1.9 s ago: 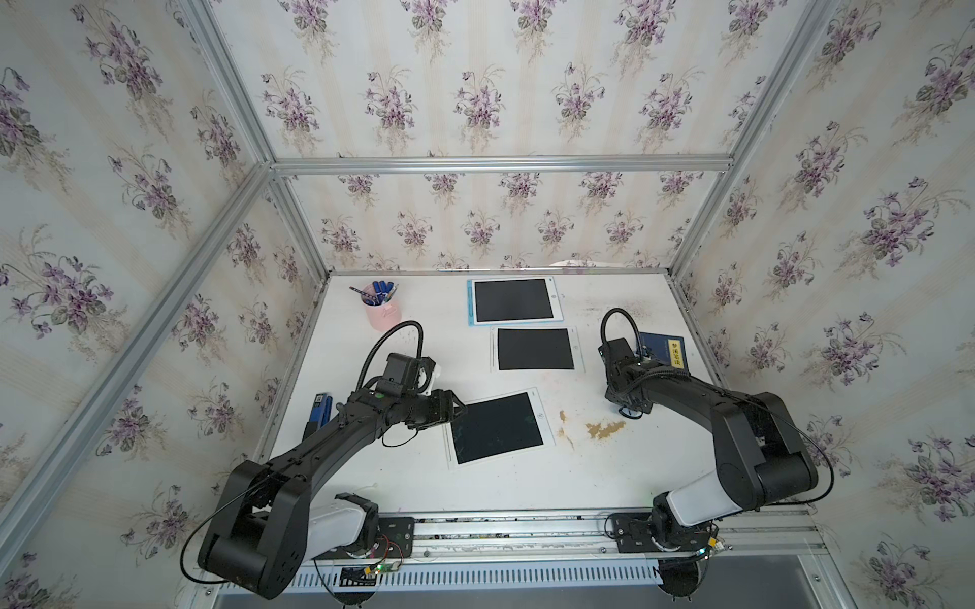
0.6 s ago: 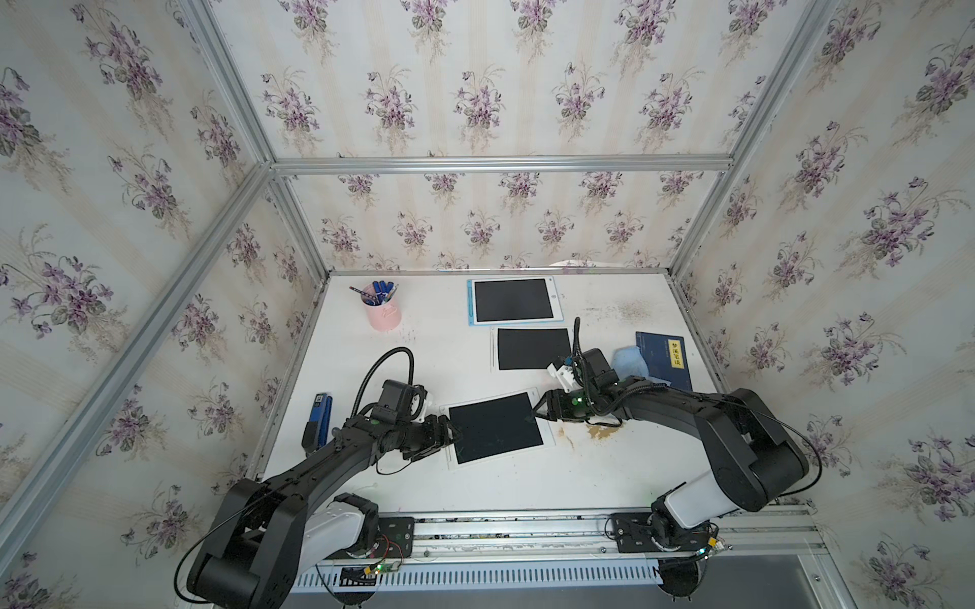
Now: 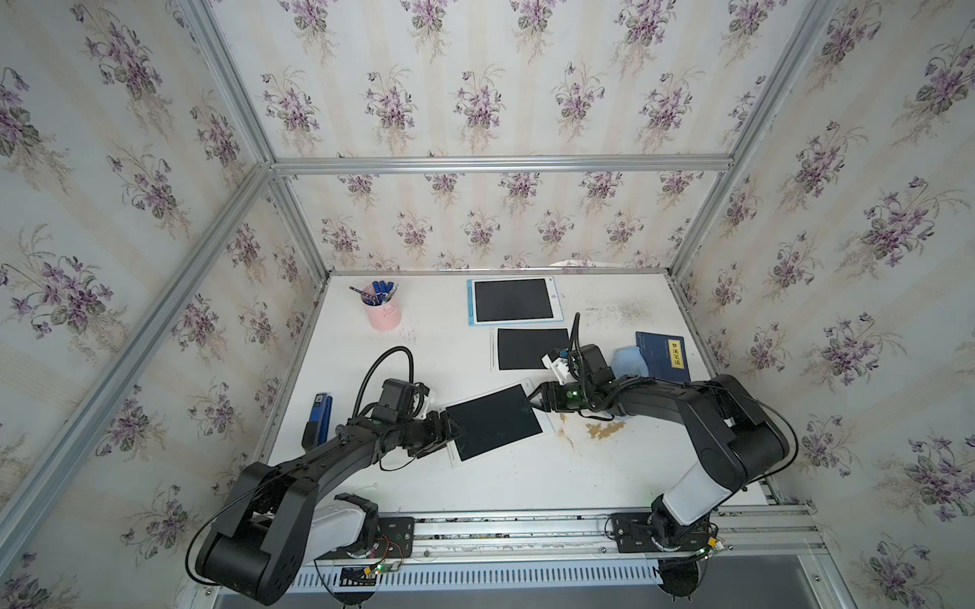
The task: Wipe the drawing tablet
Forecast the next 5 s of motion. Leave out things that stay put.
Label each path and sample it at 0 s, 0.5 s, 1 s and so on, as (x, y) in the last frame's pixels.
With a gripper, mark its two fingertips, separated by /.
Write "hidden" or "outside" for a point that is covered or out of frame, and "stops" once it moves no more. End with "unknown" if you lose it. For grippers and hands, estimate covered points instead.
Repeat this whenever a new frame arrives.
white drawing tablet with black screen: (494, 422) (492, 418) (487, 415) (481, 410) (478, 388) (485, 364) (504, 417) (507, 431) (507, 431) (507, 431) (507, 440)
light blue cloth: (629, 381) (629, 381) (629, 381) (629, 381) (629, 381) (629, 381) (629, 381) (628, 382) (620, 384) (622, 344) (634, 379)
robot's left gripper: (447, 445)/(466, 434) (447, 441)/(462, 428) (444, 423)/(454, 413) (447, 420)/(447, 419) (440, 388)/(442, 388) (461, 367)/(463, 370) (483, 422)/(482, 425) (488, 440)/(487, 443) (486, 441)/(485, 443) (485, 439)/(484, 442) (486, 449)/(485, 451)
robot's right gripper: (526, 405)/(539, 406) (525, 403)/(538, 404) (520, 409)/(532, 410) (520, 410)/(532, 412) (528, 380)/(544, 381) (586, 336)/(607, 344) (626, 358)/(650, 374) (633, 379)/(656, 395) (617, 389)/(637, 403) (623, 345)/(624, 347) (638, 377)/(639, 378)

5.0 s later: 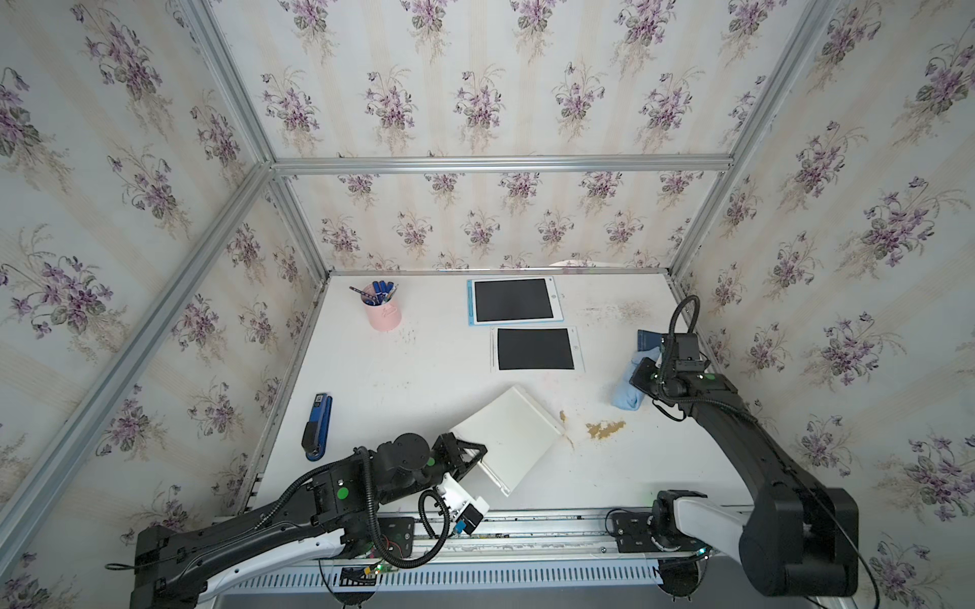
white drawing tablet with black screen: (507, 440) (505, 443) (502, 445) (503, 443) (502, 445) (501, 446) (499, 447) (498, 442) (497, 438) (498, 417) (502, 355)
light blue cloth: (634, 379) (565, 410) (517, 432) (545, 417) (530, 430) (515, 442) (506, 449) (524, 433) (542, 416) (563, 396) (588, 367)
robot's left gripper: (486, 449)/(485, 451) (486, 450)/(484, 451) (487, 453)/(485, 454) (486, 460)/(484, 461) (486, 459)/(484, 460) (485, 460)/(483, 461) (486, 460)/(484, 461) (484, 461)/(482, 462) (479, 460)/(477, 462) (478, 440)/(477, 442) (460, 362)/(462, 365)
robot's right gripper: (638, 377)/(639, 378) (555, 396)/(557, 395) (497, 447)/(498, 445) (542, 417)/(544, 416) (506, 453)/(506, 452) (542, 425)/(544, 425) (497, 441)/(498, 440) (513, 443)/(515, 442) (525, 461)/(526, 461) (563, 388)/(564, 388) (591, 369)/(593, 370)

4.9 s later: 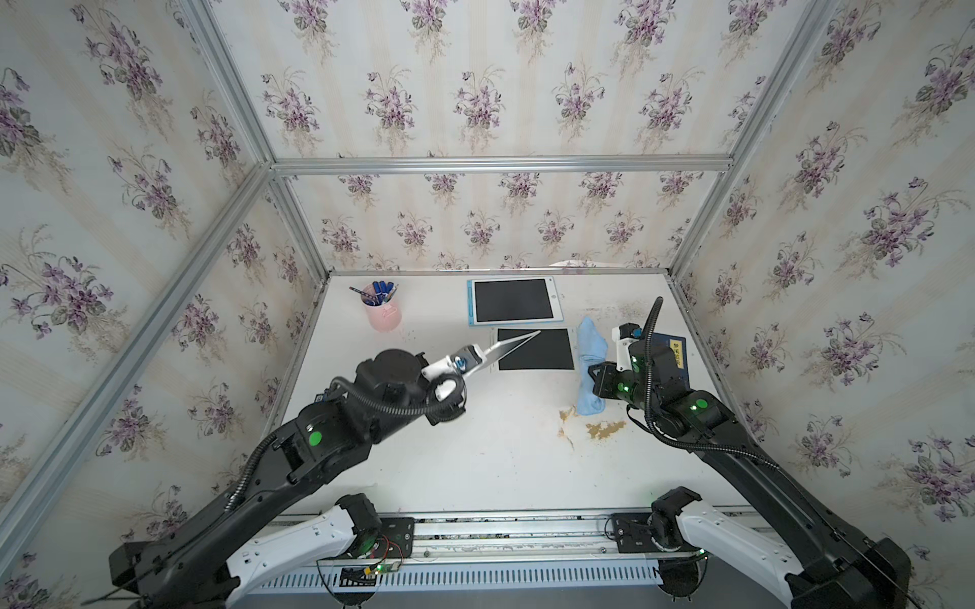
white drawing tablet with black screen: (503, 347) (497, 387) (490, 396) (483, 406) (477, 416) (475, 416) (470, 408) (477, 394) (481, 391) (485, 387) (486, 370)
light blue cloth: (591, 365) (574, 375) (538, 388) (501, 402) (465, 416) (502, 391) (590, 330) (668, 354) stops
robot's left gripper: (466, 364)/(469, 367) (458, 381)/(459, 380) (455, 394)/(456, 393) (445, 412)/(447, 411) (441, 412)/(443, 411) (440, 413)/(442, 412) (439, 403)/(441, 403) (444, 390)/(446, 390) (447, 394)/(448, 394) (449, 387)/(451, 387) (438, 367)/(439, 367)
robot's right gripper: (590, 368)/(592, 369) (573, 377)/(574, 377) (541, 387)/(543, 386) (522, 422)/(524, 422) (461, 420)/(463, 419) (512, 424)/(514, 424) (578, 332)/(580, 333) (677, 344)/(679, 345) (670, 357)/(680, 365) (607, 342)/(632, 356) (569, 380)/(572, 378)

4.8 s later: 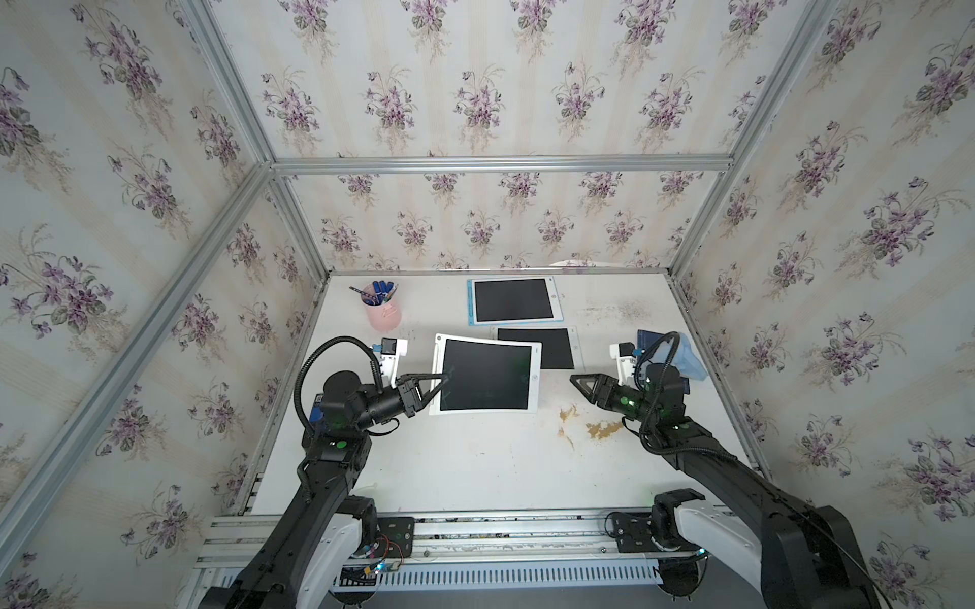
white drawing tablet with black screen: (486, 375) (486, 364) (487, 359) (487, 359) (487, 360) (495, 329) (497, 308) (465, 317) (442, 344) (443, 346) (430, 355)
robot's left gripper: (447, 377)/(448, 377) (439, 358)/(439, 358) (442, 362)/(442, 362) (443, 363)/(442, 364) (442, 362)/(442, 363) (436, 364)/(441, 367) (411, 369)/(433, 364) (415, 387)/(437, 379) stops
robot's right gripper: (572, 377)/(580, 380) (566, 379)/(566, 377) (555, 362)/(554, 359) (544, 360)/(543, 359) (543, 361)/(543, 361) (547, 348)/(547, 347) (548, 290)/(548, 291) (501, 302)/(501, 302) (481, 334)/(481, 335) (482, 335)/(485, 338) (474, 342)/(478, 347)

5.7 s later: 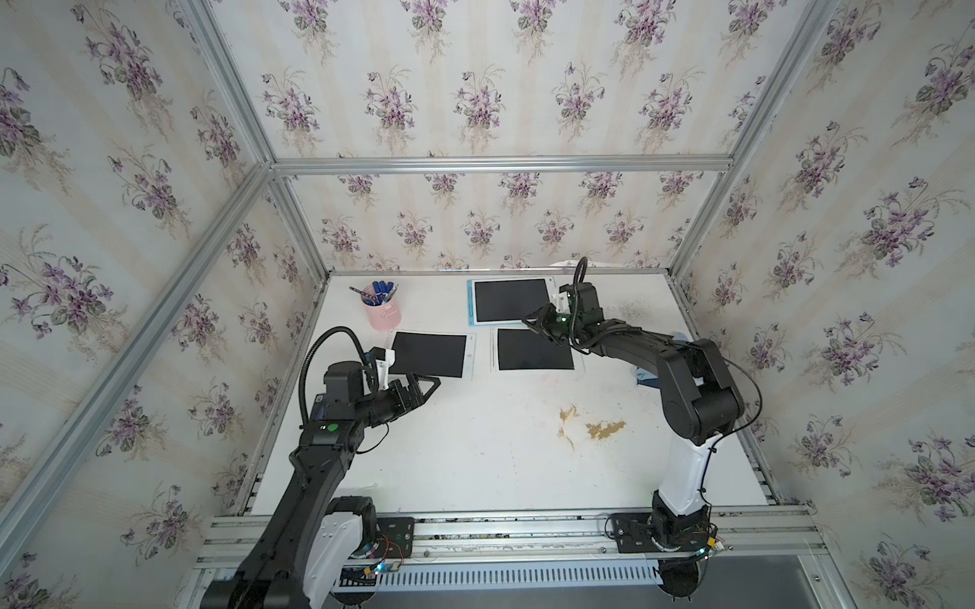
white drawing tablet with black screen: (430, 355) (430, 355) (430, 355) (437, 353) (451, 350) (471, 353) stops
white drawing tablet with black screen: (536, 349) (536, 349) (536, 349) (537, 348) (541, 347) (561, 343) stops
robot's left gripper: (417, 395)/(439, 381) (393, 366)/(422, 348) (372, 374)/(403, 355) (381, 367)/(407, 346) (403, 376)/(427, 355) (410, 378)/(436, 357) (429, 385)/(451, 364) (422, 381)/(440, 358) (418, 370)/(436, 347) (418, 374)/(436, 351) (430, 337)/(447, 316)
robot's right gripper: (523, 319)/(528, 324) (551, 343)/(556, 347) (560, 350)/(565, 354) (560, 350)/(565, 353) (560, 351)/(565, 355) (579, 339)/(584, 344) (615, 332)/(621, 337) (604, 340)/(609, 344) (595, 343)/(599, 347) (597, 343)/(602, 348) (602, 318)/(609, 325)

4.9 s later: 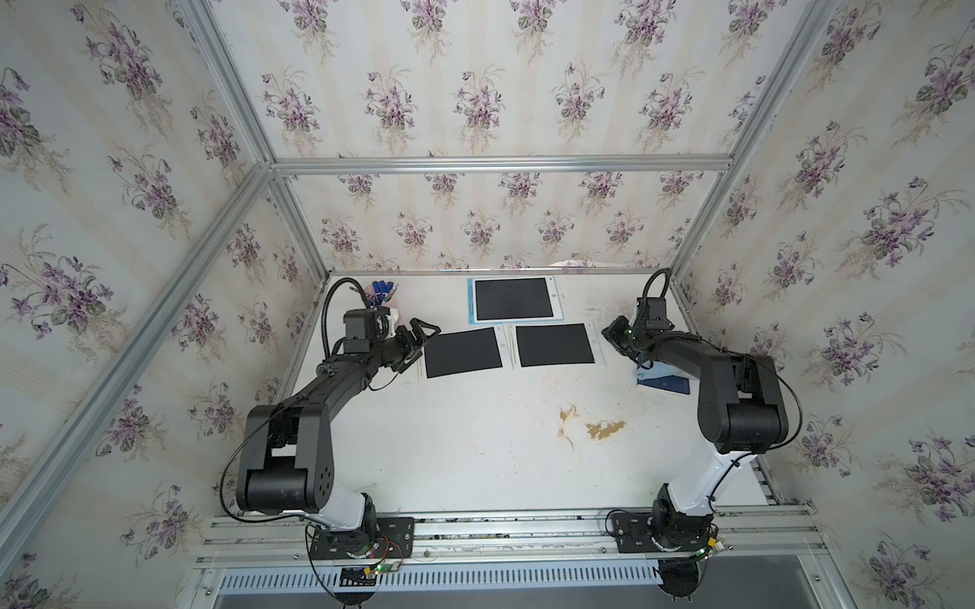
robot's left gripper: (422, 351)/(439, 330) (461, 298)/(479, 282) (462, 307)/(485, 292) (463, 312)/(487, 297) (462, 322)/(486, 309) (460, 321)/(485, 310) stops
robot's right gripper: (603, 330)/(610, 337) (576, 287)/(581, 293) (554, 291)/(562, 299) (545, 295)/(552, 302) (547, 309)/(555, 317) (552, 304)/(561, 311) (543, 287)/(555, 290) (547, 301)/(562, 303) stops

